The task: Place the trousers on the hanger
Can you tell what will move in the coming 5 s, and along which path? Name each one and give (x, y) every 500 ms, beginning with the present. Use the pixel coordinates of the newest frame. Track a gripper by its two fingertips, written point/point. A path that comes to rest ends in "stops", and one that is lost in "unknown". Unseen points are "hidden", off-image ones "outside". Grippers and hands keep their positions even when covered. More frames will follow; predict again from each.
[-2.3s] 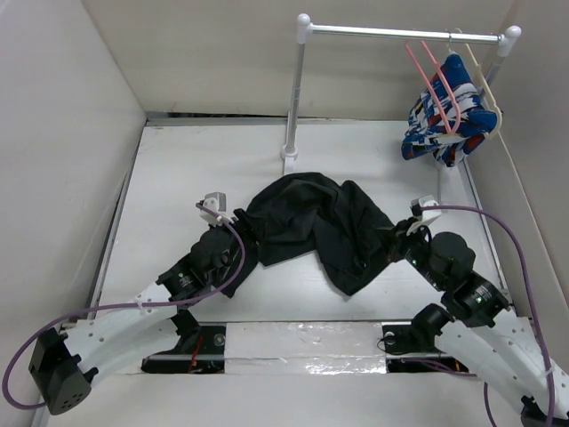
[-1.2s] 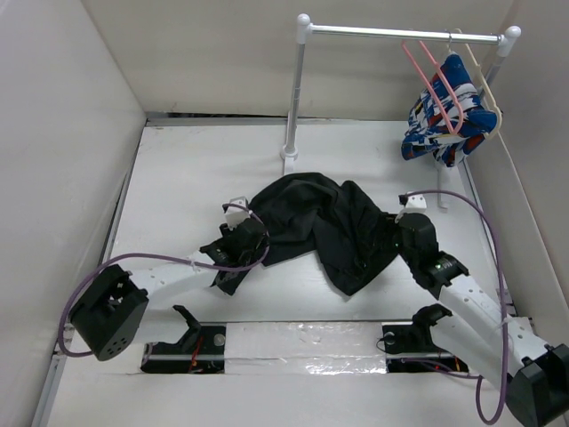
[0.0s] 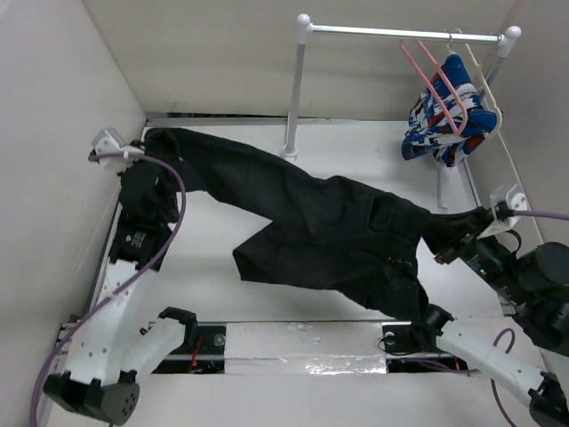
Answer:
black trousers: (316, 227) (328, 227) (342, 227) (342, 227) (342, 227) (331, 226) (330, 227) (323, 231) (317, 235) (311, 238) (311, 238)
robot's left gripper: (162, 141)/(163, 139) (232, 167)/(252, 160) (204, 199)/(220, 188) (201, 186)/(211, 176) (202, 175)/(202, 175) (135, 143)/(142, 132) (170, 168)/(179, 156) (182, 187)/(191, 177) (191, 175)/(199, 167) (255, 162)/(266, 158) (224, 231)/(225, 231)
robot's right gripper: (409, 208)/(409, 208) (433, 193)/(441, 195) (373, 194)/(373, 194) (326, 252)/(333, 245) (321, 265)/(327, 258) (317, 258)/(322, 254) (257, 256)/(271, 236) (255, 259)/(255, 259) (336, 180)/(336, 180) (354, 262)/(369, 255) (351, 239)/(351, 239)

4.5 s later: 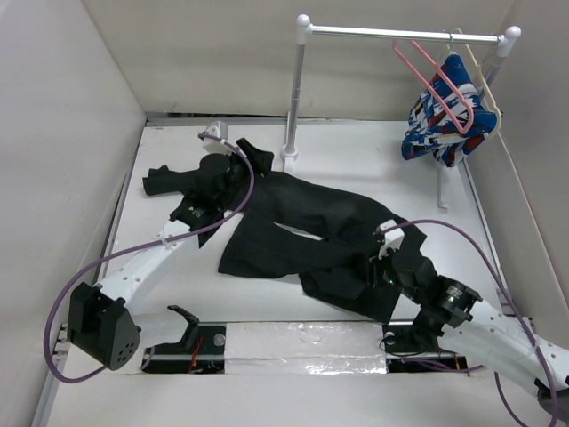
black trousers: (311, 238) (311, 238) (311, 238) (310, 238) (304, 234) (298, 230) (289, 230) (284, 233) (280, 231) (285, 224) (289, 218)
robot's left gripper: (257, 158)/(268, 154) (225, 231)/(226, 231) (224, 247)/(230, 244) (229, 248)/(243, 243) (215, 220)/(215, 220) (146, 177)/(146, 177) (103, 160)/(103, 160) (67, 182)/(67, 182) (71, 198)/(71, 198) (73, 212)/(78, 202) (107, 195)/(115, 184)
robot's right gripper: (356, 263)/(367, 257) (352, 241)/(352, 241) (342, 235)/(344, 234) (343, 239)/(352, 232) (344, 243)/(353, 236) (339, 251)/(359, 239) (383, 233)/(412, 237) (389, 236)/(413, 245) (408, 221)/(408, 221) (411, 179)/(433, 191) (348, 218)/(348, 218)

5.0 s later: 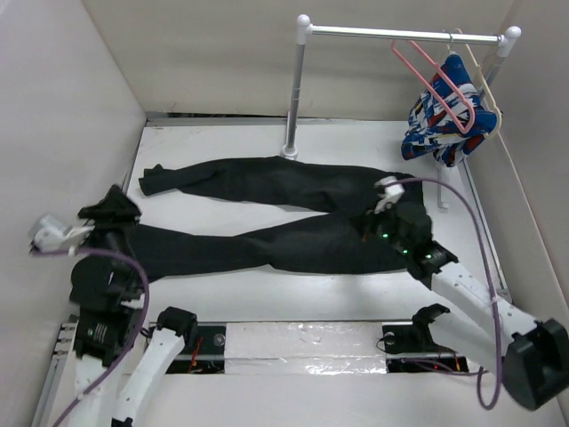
robot's left gripper: (107, 194)/(116, 183) (188, 185)/(188, 185) (138, 224)/(142, 217) (122, 265)/(126, 256) (128, 263)/(130, 258) (130, 260)/(132, 256) (132, 256)/(132, 256) (113, 181)/(113, 181) (125, 184)/(125, 184) (144, 205)/(145, 202) (139, 214)/(142, 208)
robot's right gripper: (347, 218)/(347, 218) (267, 252)/(275, 237) (275, 246)/(284, 231) (296, 228)/(308, 215) (294, 231)/(305, 218) (292, 234)/(303, 221) (292, 234)/(303, 221) (305, 224)/(316, 213) (363, 219)/(364, 218) (378, 235)/(378, 235) (369, 235)/(370, 235)

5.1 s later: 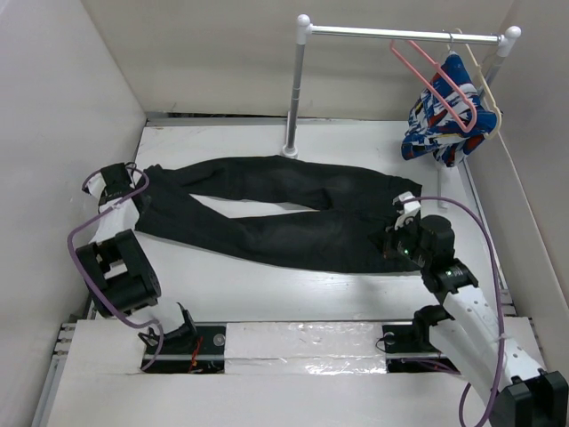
robot's left gripper: (136, 216)/(141, 208) (131, 210)/(137, 203) (137, 207)/(140, 202) (139, 204)/(139, 204) (133, 178)/(133, 178) (107, 159)/(107, 159) (89, 176)/(89, 176) (108, 179)/(108, 179) stops
robot's right gripper: (367, 235)/(368, 234) (354, 243)/(356, 242) (340, 248)/(341, 247) (343, 244)/(344, 243) (353, 237)/(354, 236) (372, 234)/(396, 233) (387, 241)/(409, 249) (411, 229)/(423, 237) (411, 257)/(422, 267) stops

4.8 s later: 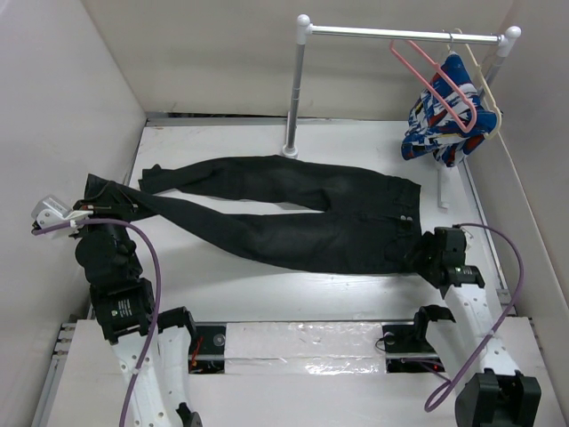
black trousers: (289, 212) (289, 212) (292, 213) (293, 223) (302, 216) (310, 209) (316, 204) stops
robot's left gripper: (109, 180)/(109, 180) (109, 180)/(109, 180) (109, 181)/(109, 181) (108, 188)/(108, 188) (127, 197)/(127, 197) (121, 169)/(121, 169) (132, 156)/(132, 156) (155, 133)/(159, 129) (155, 155)/(167, 146) (164, 182)/(172, 172) (172, 209)/(184, 192)
robot's right gripper: (407, 257)/(425, 272) (408, 263)/(417, 270) (438, 242)/(438, 242) (459, 226)/(459, 226) (442, 200)/(442, 200) (456, 192)/(456, 192) (448, 190)/(448, 190) (444, 182)/(446, 184) (431, 175)/(446, 188) (397, 204)/(401, 205) (384, 220)/(402, 224)

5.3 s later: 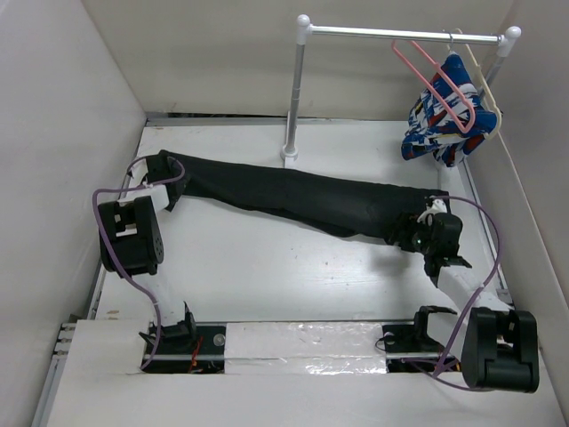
black trousers: (316, 203) (315, 201) (315, 200) (314, 201) (314, 201) (314, 201) (311, 202) (294, 206) (284, 213) stops
robot's left gripper: (174, 198)/(183, 182) (177, 182)/(179, 179) (177, 179)/(177, 179) (171, 188)/(172, 187) (168, 200)/(171, 194) (164, 184)/(173, 168) (171, 178)/(171, 178) (153, 205)/(153, 205) (135, 218)/(145, 208) (229, 180)/(229, 180) (235, 196)/(235, 196)
robot's right gripper: (380, 229)/(397, 233) (393, 227)/(413, 238) (403, 226)/(425, 238) (397, 228)/(418, 238) (397, 228)/(412, 232) (369, 236)/(386, 237) (370, 230)/(388, 230) (374, 227)/(398, 229) (404, 225)/(428, 237) (413, 218)/(430, 235) (410, 216)/(411, 217)

